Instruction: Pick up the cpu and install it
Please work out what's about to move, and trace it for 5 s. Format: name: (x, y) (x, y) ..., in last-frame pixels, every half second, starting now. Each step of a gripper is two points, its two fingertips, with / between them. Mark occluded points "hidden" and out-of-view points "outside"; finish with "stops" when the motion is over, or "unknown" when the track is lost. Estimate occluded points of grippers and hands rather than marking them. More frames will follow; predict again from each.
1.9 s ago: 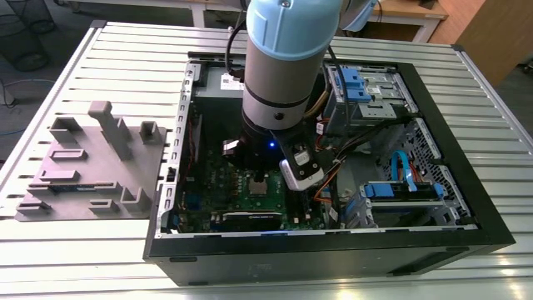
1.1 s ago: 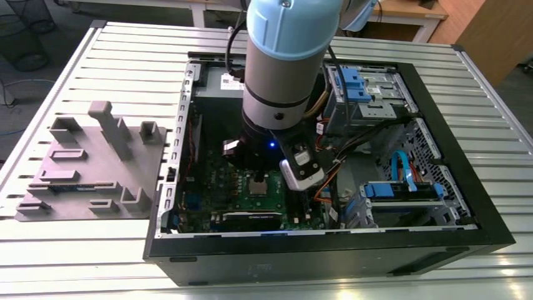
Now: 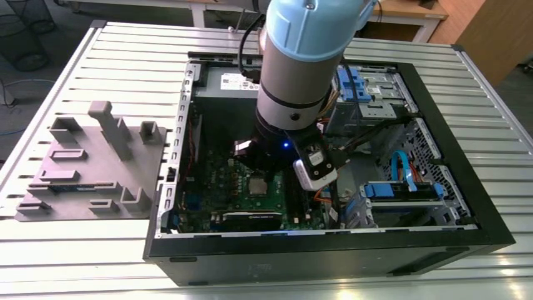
gripper: (273, 181)/(272, 181) (276, 180)/(275, 180) (277, 177)/(277, 177) (278, 176)/(277, 176) (278, 175)/(277, 175) (278, 175)/(277, 175) (278, 176)/(277, 176) (278, 175)/(277, 176) (277, 169)/(276, 170) stops

